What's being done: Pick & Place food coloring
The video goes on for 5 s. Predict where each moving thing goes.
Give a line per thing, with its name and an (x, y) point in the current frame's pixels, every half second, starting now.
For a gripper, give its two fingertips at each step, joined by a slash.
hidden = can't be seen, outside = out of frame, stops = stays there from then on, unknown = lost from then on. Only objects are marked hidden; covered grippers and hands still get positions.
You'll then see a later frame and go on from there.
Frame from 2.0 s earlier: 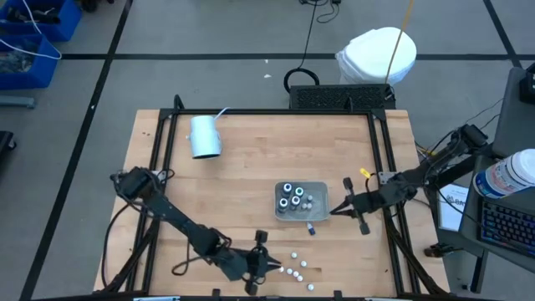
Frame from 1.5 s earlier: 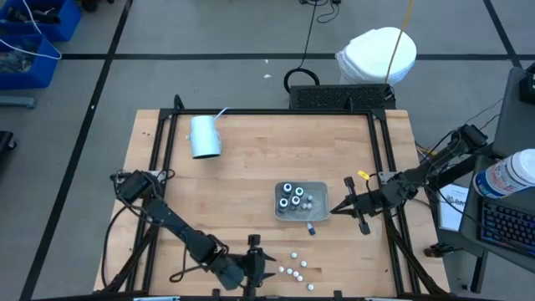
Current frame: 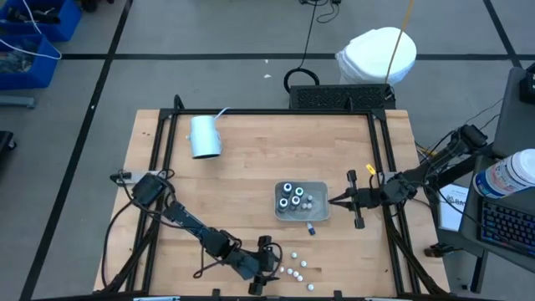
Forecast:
red food coloring bottle: (281, 269) (281, 269) (281, 269) (281, 269) (280, 270) (289, 257) (313, 223) (322, 206) (321, 205) (321, 207) (321, 210)
robot's left gripper: (282, 262)/(279, 278) (283, 259)/(281, 275) (284, 259)/(282, 275) (286, 259)/(284, 274) (284, 264)/(283, 271) (286, 267)/(285, 272) (318, 211)/(318, 216) (324, 200)/(324, 204) (325, 200)/(324, 205) (324, 205)/(323, 209) (324, 208)/(323, 213)

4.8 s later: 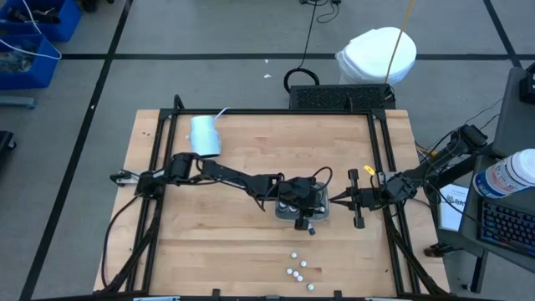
robot's left gripper: (324, 207)/(323, 212) (324, 206)/(323, 216) (309, 208)/(307, 217) (255, 194)/(255, 195) (233, 189)/(233, 189) stops
robot's right gripper: (329, 200)/(329, 200) (329, 200)/(329, 200) (329, 201)/(329, 200) (329, 201)/(329, 200) (329, 201)/(329, 200) (329, 200)/(329, 200) (329, 200)/(329, 200) (329, 200)/(329, 200) (329, 201)/(329, 200) (319, 223)/(319, 223) (311, 280)/(311, 280)

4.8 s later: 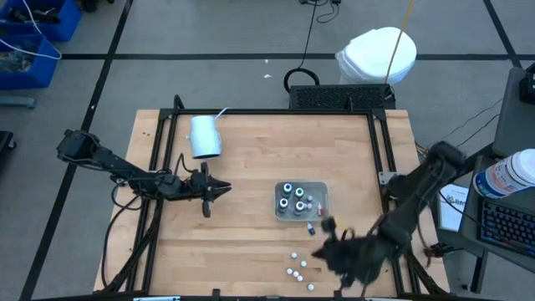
white-capped food coloring bottle: (310, 287) hidden hidden hidden hidden hidden hidden hidden hidden (308, 206) (307, 205)
robot's right gripper: (312, 255)/(312, 255) (313, 292)/(312, 290) outside/(309, 289) (313, 295)/(310, 284) (312, 296)/(309, 285) (310, 292)/(307, 282) (309, 289)/(308, 286) (310, 289)/(309, 286) (308, 220)/(308, 217) (314, 200)/(315, 198) (314, 197)/(315, 195)

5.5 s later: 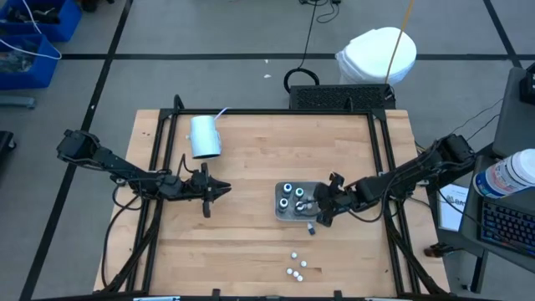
robot's right gripper: (314, 200)/(315, 197) (313, 200)/(314, 197) (312, 201)/(314, 197) (311, 202)/(313, 196) (301, 228)/(301, 222) (293, 280)/(292, 273) (301, 292)/(298, 286) (301, 276)/(298, 269) (304, 269)/(301, 261) stops

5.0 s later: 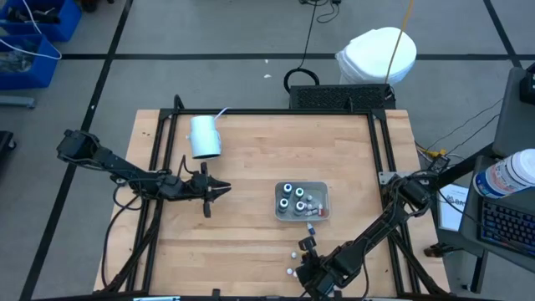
white-capped food coloring bottle: (303, 263) hidden hidden (305, 203) (304, 203) (304, 202) (304, 202) (304, 202) (306, 202) stops
robot's right gripper: (304, 269)/(302, 264) (308, 268)/(306, 264) (316, 225)/(316, 221) (316, 200)/(317, 197) (312, 200)/(313, 197) (313, 199)/(313, 196) (313, 199)/(313, 196) (313, 201)/(313, 196) (313, 203)/(314, 197) (315, 204)/(315, 199) (326, 210)/(326, 210)

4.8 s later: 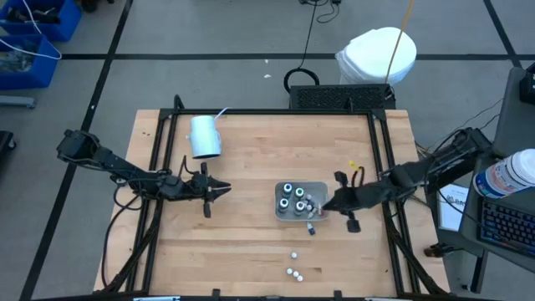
robot's left gripper: (232, 185)/(232, 189) (232, 186)/(232, 190) (233, 190)/(233, 193) (265, 239)/(264, 243) (290, 264)/(287, 279) (290, 267)/(288, 283) (290, 266)/(288, 281) stops

